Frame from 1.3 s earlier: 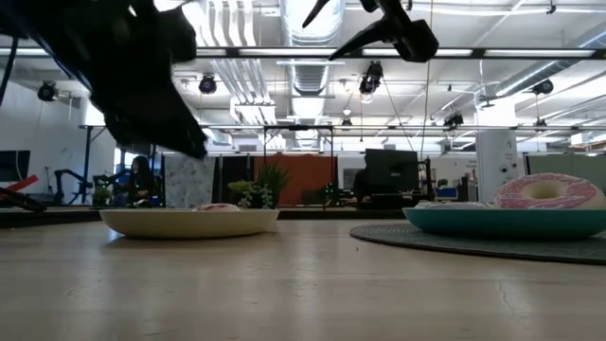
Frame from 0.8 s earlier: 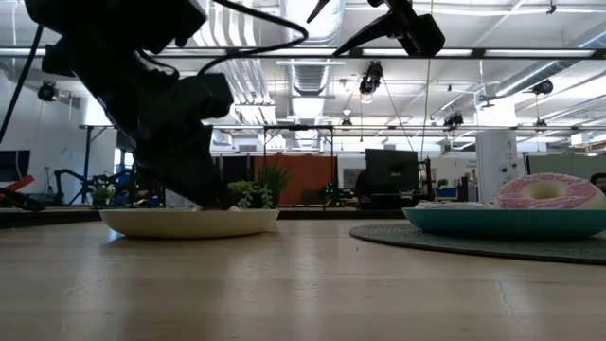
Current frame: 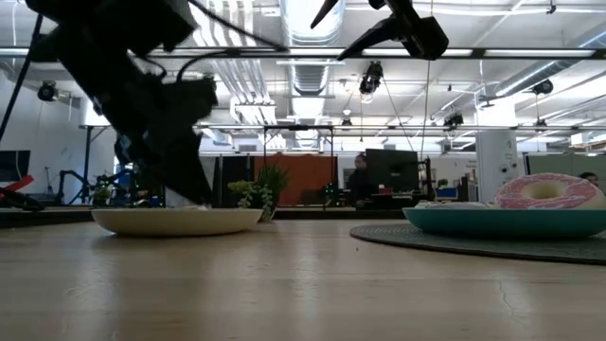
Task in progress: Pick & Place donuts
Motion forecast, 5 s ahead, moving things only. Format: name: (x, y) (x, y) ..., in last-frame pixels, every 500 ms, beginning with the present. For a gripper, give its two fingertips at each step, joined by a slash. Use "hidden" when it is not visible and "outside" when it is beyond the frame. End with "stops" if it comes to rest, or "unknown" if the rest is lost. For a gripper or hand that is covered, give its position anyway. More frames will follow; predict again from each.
robot's left gripper: (201, 202)/(207, 202) (203, 16)/outside (228, 84)/(228, 63) outside outside (145, 37)/(132, 18) (147, 50)/(135, 31) (139, 35)/(125, 17) outside (121, 11)/outside (122, 12)/outside
robot's right gripper: (312, 31)/(335, 59) outside/(337, 25) (370, 37)/(385, 66) outside outside outside/(460, 32) (474, 62)/(463, 88) (482, 110)/(472, 129) (483, 84)/(473, 106) (485, 64)/(474, 88) (463, 86)/(463, 105)

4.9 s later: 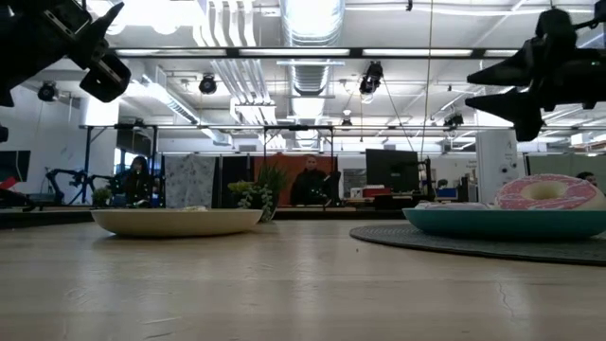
robot's left gripper: (122, 12)/outside (122, 12)/outside (119, 12)/outside (108, 58)/(86, 52) (145, 90)/(135, 85) stops
robot's right gripper: (466, 81)/(464, 101) (462, 88)/(463, 106) (461, 93)/(462, 110) (461, 93)/(462, 110) (460, 93)/(462, 111) (460, 93)/(462, 111) (460, 93)/(462, 110) (490, 72)/(472, 84) (485, 82)/(469, 92) stops

